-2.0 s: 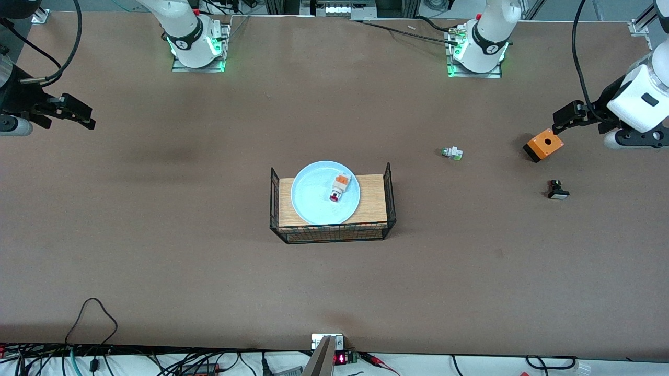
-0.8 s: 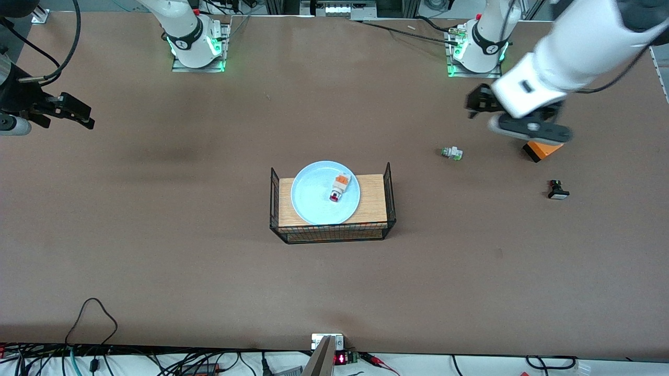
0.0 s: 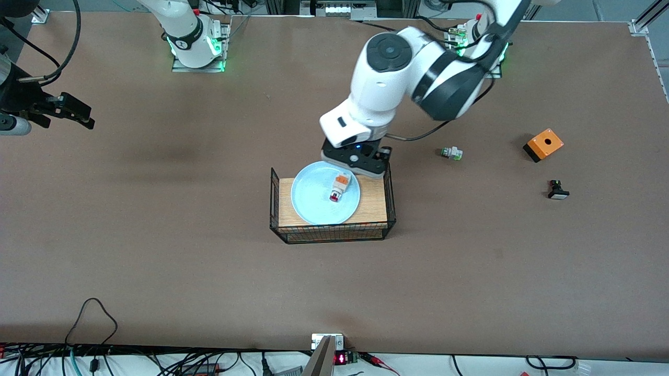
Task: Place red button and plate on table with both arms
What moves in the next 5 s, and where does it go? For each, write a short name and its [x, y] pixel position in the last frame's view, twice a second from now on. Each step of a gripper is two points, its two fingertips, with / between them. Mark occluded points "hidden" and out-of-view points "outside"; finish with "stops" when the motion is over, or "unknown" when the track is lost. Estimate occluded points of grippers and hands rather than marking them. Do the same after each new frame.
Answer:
red button with white and orange body: [339, 187] [339, 187] [339, 187] [335, 186] [332, 185] hidden hidden hidden [495, 203] stops
robot's left gripper: [335, 160]/[369, 172] [321, 180]/[352, 190] [322, 180]/[347, 189] [328, 183]/[341, 188] [335, 171]/[350, 175] [425, 166]/[443, 167] [474, 175]/[491, 176] [496, 198]/[509, 200] [488, 203]/[500, 206] [485, 201]/[507, 207] [498, 175]/[531, 184]
robot's right gripper: [50, 124]/[91, 126] [50, 124]/[91, 126] [50, 124]/[91, 126] [49, 125]/[90, 127] [50, 127]/[90, 128] [70, 134]/[109, 133] [118, 138]/[155, 140] [208, 129]/[240, 142] [271, 153]/[295, 173] [286, 165]/[307, 186] [294, 172]/[307, 184]

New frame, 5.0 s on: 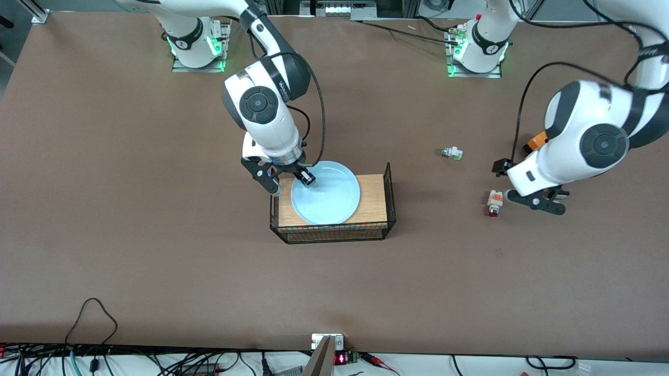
light blue plate: [325, 192] [328, 192] [325, 183] [299, 155] [224, 162] [167, 169] [159, 178] [170, 180] stops
robot's left gripper: [499, 174]/[532, 184] [532, 150]/[572, 159] [544, 157]/[587, 162] [540, 139]/[581, 142] [537, 135]/[579, 138] stops
robot's right gripper: [295, 172]/[307, 184] [301, 177]/[302, 177] [308, 161]/[309, 161] [268, 132]/[269, 133] [186, 151]/[186, 151] [120, 163]/[121, 163] [123, 180]/[124, 180] [140, 182]/[141, 181] [125, 183]/[145, 180] [101, 170]/[134, 167] [67, 149]/[105, 148]

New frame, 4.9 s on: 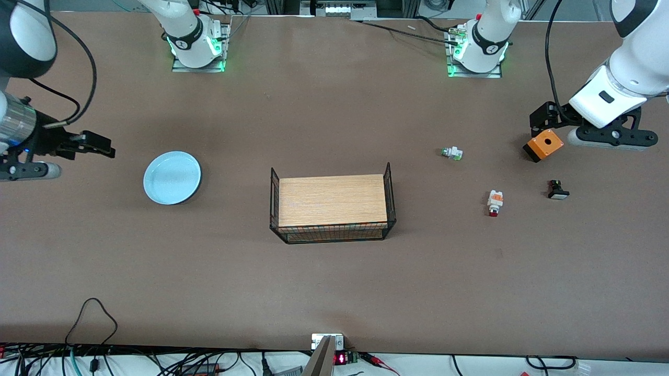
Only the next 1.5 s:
robot's right gripper: [74, 155]/[111, 153] [50, 134]/[89, 136] [50, 131]/[89, 134] [44, 123]/[83, 125]

